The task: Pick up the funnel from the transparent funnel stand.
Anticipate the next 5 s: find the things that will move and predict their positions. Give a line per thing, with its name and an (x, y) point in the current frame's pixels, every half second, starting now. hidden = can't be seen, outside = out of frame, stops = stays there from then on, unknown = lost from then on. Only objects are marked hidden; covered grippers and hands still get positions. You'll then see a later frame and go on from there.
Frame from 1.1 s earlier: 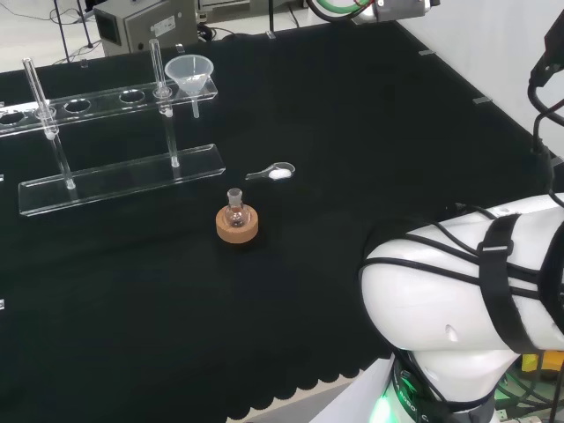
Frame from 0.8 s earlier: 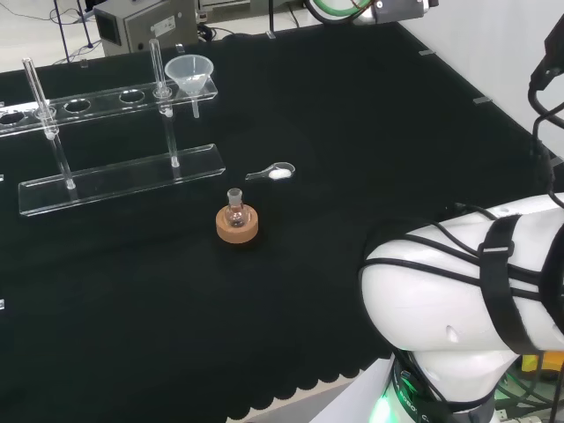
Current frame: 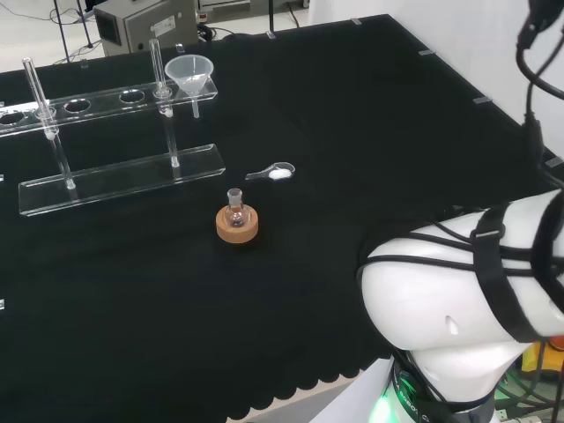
robot's hand: outside outside outside outside (193, 24) (182, 45) (182, 58) (182, 64) (179, 64) (179, 69) (181, 71)

